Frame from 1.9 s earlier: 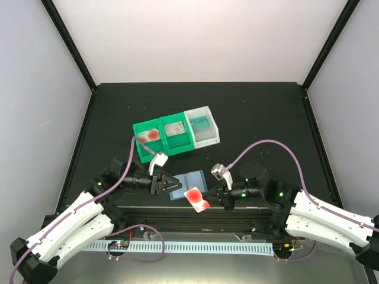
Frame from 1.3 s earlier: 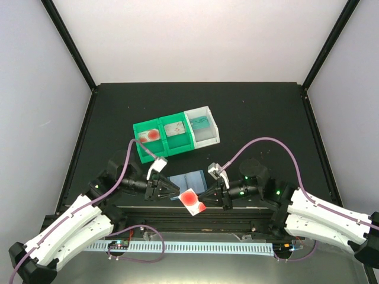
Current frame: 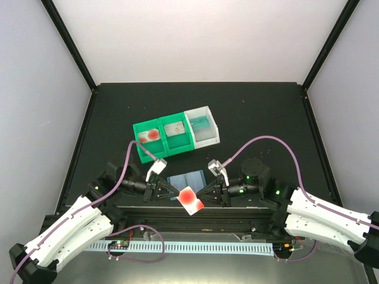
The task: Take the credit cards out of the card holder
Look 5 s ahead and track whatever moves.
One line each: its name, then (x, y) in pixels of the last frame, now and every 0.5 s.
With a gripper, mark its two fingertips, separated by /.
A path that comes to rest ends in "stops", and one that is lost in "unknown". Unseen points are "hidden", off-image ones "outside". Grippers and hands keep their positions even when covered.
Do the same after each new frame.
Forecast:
white card with red circles: (190, 201) (190, 201) (188, 187) (187, 174) (187, 160) (189, 168) (189, 185) (189, 184) (195, 172) (197, 161) (191, 161)
left gripper: (179, 194)/(179, 192) (179, 194)/(179, 192) (179, 187)/(178, 184) (178, 179)/(178, 175) (181, 168)/(180, 166) (181, 175)/(181, 173) (181, 190)/(179, 187) (179, 188)/(177, 181) (175, 179)/(173, 172) (174, 170)/(173, 165) (176, 167)/(175, 164)
right gripper: (196, 195)/(197, 197) (195, 189)/(194, 196) (191, 177)/(191, 181) (187, 164)/(188, 166) (189, 151)/(189, 153) (193, 163)/(193, 165) (195, 177)/(196, 180) (195, 176)/(195, 178) (202, 165)/(202, 167) (206, 157)/(206, 159) (200, 157)/(200, 160)

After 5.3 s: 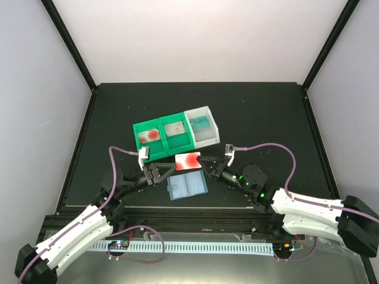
white card with red circles: (188, 161) (184, 159) (175, 152) (163, 145) (150, 139) (143, 135) (144, 134) (144, 134) (146, 133) stops
left gripper: (176, 167)/(176, 164) (174, 166)/(173, 164) (167, 159)/(166, 158) (158, 152)/(156, 150) (148, 146)/(147, 143) (144, 140)/(143, 137) (149, 137)/(147, 134) (149, 136)/(147, 133) (148, 135)/(146, 131) (146, 134)/(145, 127) (146, 132)/(145, 125)
right gripper: (197, 157)/(197, 159) (200, 156)/(199, 159) (205, 160)/(204, 163) (211, 164)/(209, 167) (216, 168)/(214, 171) (218, 171)/(217, 174) (216, 170)/(215, 174) (217, 169)/(215, 172) stops

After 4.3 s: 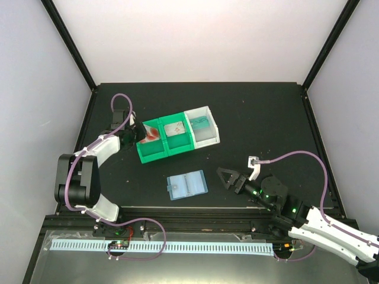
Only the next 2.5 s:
left gripper: (146, 135)/(144, 128) (146, 132)/(145, 126) (146, 130)/(146, 123) (146, 132)/(151, 121) (158, 154)/(148, 147) (157, 163)/(146, 156)
right gripper: (219, 167)/(217, 171) (219, 169)/(218, 172) (220, 170)/(218, 174) (235, 162)/(234, 168) (245, 156)/(246, 162) (250, 152)/(249, 158)

